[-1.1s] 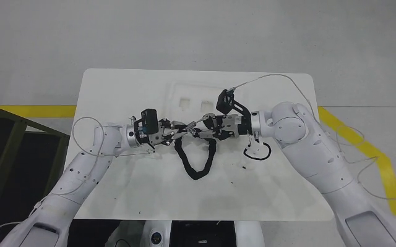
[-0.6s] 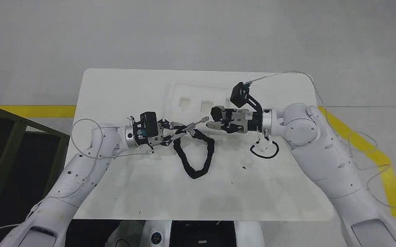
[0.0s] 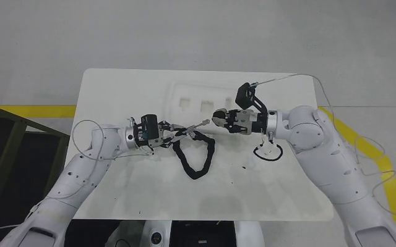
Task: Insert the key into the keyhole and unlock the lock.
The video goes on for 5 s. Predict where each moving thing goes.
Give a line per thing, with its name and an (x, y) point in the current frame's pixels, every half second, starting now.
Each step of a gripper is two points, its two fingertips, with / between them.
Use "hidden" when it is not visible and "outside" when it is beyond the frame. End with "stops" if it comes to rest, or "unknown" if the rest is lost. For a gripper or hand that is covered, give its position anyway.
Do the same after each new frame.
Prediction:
robot's right gripper: (211, 120)/(211, 120) (205, 125)/(205, 125) (209, 120)/(209, 120) (206, 126)/(206, 125) (207, 124)/(207, 124) (205, 126)/(205, 126) (203, 127)/(203, 127) (206, 122)/(207, 122) (205, 148)/(212, 114) (199, 145)/(205, 115) (198, 131)/(198, 130)

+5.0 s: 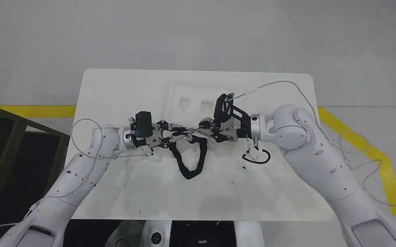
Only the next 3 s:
black chain lock: (189, 153) (187, 151) (186, 149) (182, 147) (175, 144) (173, 142) (173, 142)
silver key: (202, 129) (200, 126) (198, 124) (188, 119) (176, 113) (173, 109) (171, 107)
robot's left gripper: (186, 128)/(186, 133) (185, 128)/(186, 132) (182, 125)/(183, 129) (171, 121)/(172, 125) (156, 113)/(157, 117) (161, 104)/(167, 122) (145, 64)/(158, 104)
robot's right gripper: (198, 131)/(198, 130) (195, 129)/(195, 129) (192, 133)/(196, 124) (203, 135)/(212, 114) (207, 131)/(217, 112) (217, 125)/(228, 103) (251, 90)/(271, 71)

